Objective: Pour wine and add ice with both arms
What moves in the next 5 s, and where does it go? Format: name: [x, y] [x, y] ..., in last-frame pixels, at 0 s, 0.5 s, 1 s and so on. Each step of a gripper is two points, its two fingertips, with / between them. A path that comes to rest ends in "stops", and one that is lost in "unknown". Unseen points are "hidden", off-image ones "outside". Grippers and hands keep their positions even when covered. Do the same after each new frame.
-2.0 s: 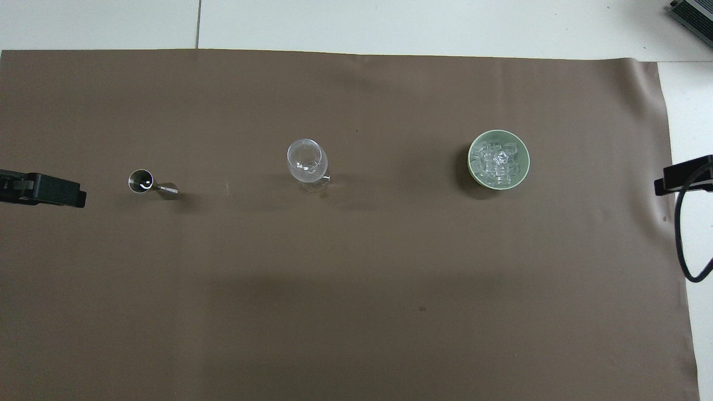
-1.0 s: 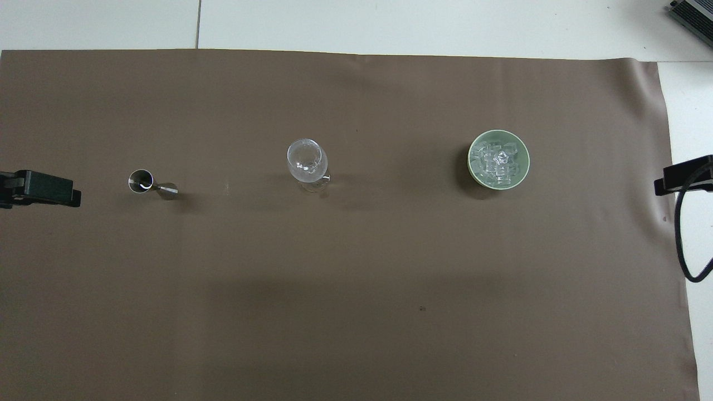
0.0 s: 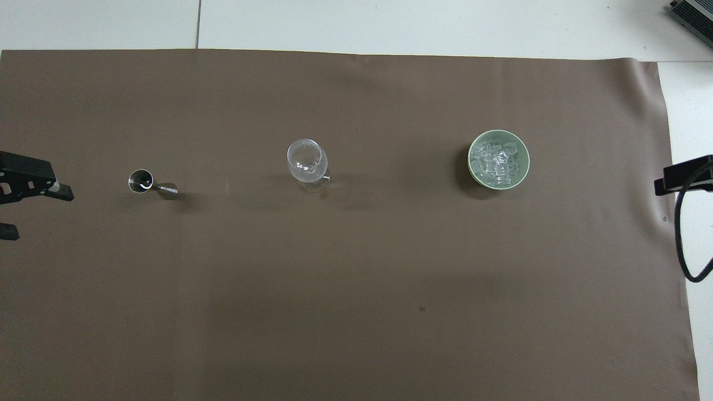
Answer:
robot's left gripper: [63, 193]/[12, 230] [49, 191]/[9, 234] [32, 180]/[10, 231] [40, 177]/[30, 231] [50, 161]/[48, 215] [57, 164]/[60, 215] [75, 169]/[82, 216] [104, 175]/[113, 216] [114, 171]/[126, 210] [129, 167]/[141, 204] [139, 167]/[152, 204]

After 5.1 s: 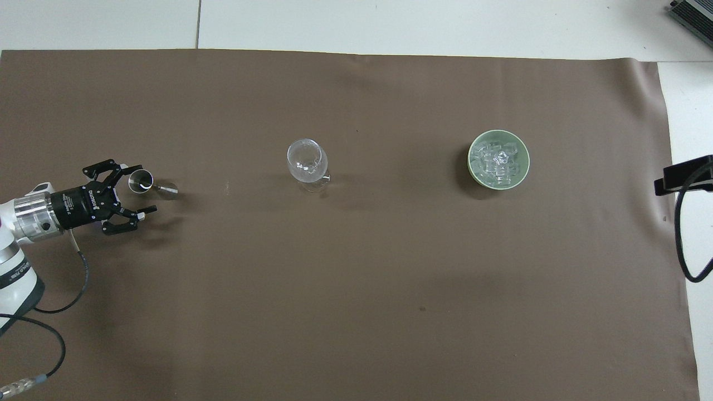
robot's left gripper: [140, 167]/[153, 204] [147, 165]/[161, 201] [149, 166]/[163, 201] [153, 168]/[164, 197] [156, 171]/[165, 193] [157, 172]/[165, 192] [158, 173]/[164, 190] [159, 177]/[164, 187] [160, 178]/[163, 186] [160, 178]/[164, 186] [156, 171]/[159, 180]

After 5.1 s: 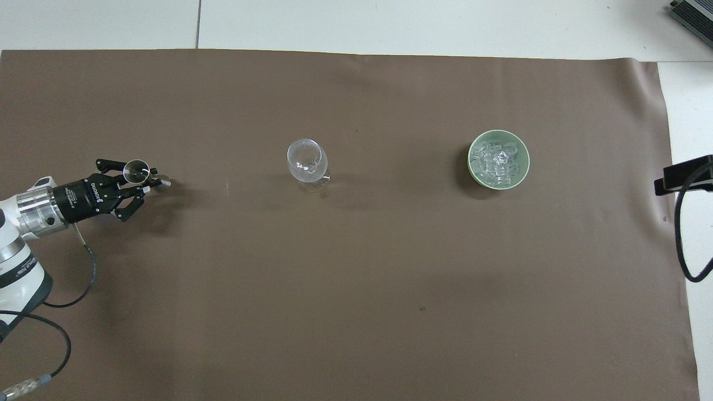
steel jigger: [148, 177] [145, 167] [158, 160] [176, 154] [193, 149] [209, 145] [238, 146] [250, 145] [258, 145] [266, 145] [268, 143]
robot's left gripper: [154, 170]/[158, 178] [153, 159]/[157, 168] [166, 152]/[170, 162] [183, 147]/[187, 156] [200, 142]/[204, 152] [215, 138]/[220, 148] [242, 139]/[247, 149] [252, 139]/[256, 149] [261, 139]/[266, 149] [265, 138]/[270, 148] [267, 135]/[272, 145]

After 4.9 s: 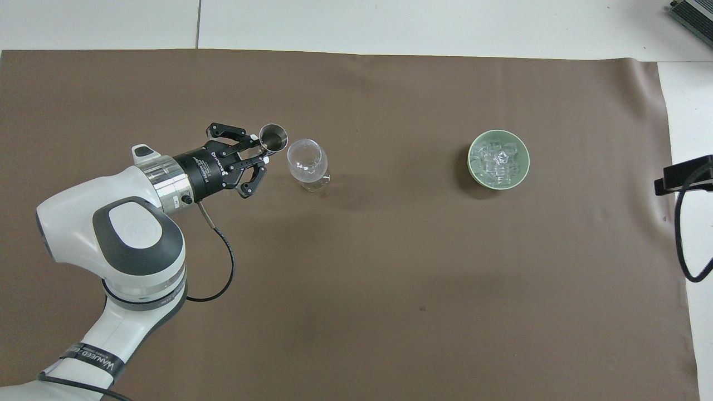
robot's left gripper: [267, 136]/[273, 146] [265, 133]/[271, 143] [266, 131]/[272, 141] [263, 129]/[268, 139] [262, 126]/[268, 136] [262, 124]/[268, 135] stops

